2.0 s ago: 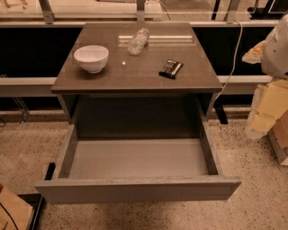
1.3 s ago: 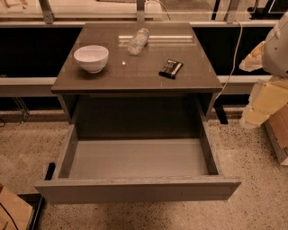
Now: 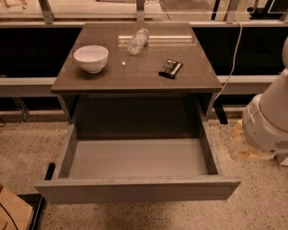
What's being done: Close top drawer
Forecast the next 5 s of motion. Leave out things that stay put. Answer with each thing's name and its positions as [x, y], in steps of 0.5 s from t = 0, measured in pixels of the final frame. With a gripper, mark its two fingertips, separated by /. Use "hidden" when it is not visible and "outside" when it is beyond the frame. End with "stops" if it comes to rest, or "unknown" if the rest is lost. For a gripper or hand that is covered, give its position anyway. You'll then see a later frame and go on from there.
grey top drawer: [139, 150] [139, 150] [139, 150] [139, 150] [139, 150] [139, 150] [139, 150] [139, 148] [138, 144] [138, 141] [138, 139]
robot gripper with yellow fingers: [231, 149]/[235, 157] [223, 158]/[227, 166] [215, 166]/[218, 174] [208, 178]/[212, 186] [206, 195]/[211, 203] [203, 200]/[207, 208] [202, 196]/[206, 203] [200, 191]/[203, 197] [199, 184]/[202, 190] [199, 178]/[201, 184] [197, 175]/[199, 180]

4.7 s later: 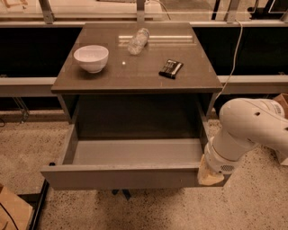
grey top drawer: [138, 141] [138, 138] [138, 131] [138, 130] [138, 126] [138, 121] [138, 120] [138, 117] [137, 115] [137, 112] [137, 111]
robot gripper with yellow fingers: [198, 177]/[201, 183] [196, 173]/[198, 179] [189, 163]/[191, 168] [185, 160]/[187, 165] [178, 151]/[179, 157] [171, 143]/[173, 148] [169, 141]/[171, 145] [167, 137]/[169, 141] [167, 133]/[168, 138] [167, 131]/[168, 135] [167, 129]/[169, 133]

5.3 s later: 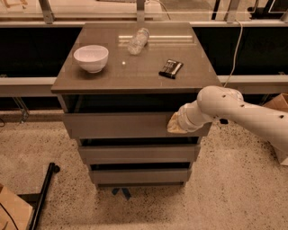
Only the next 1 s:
robot gripper with yellow fingers: [168, 127]/[169, 131] [167, 126]/[170, 137] [167, 120]/[173, 152]

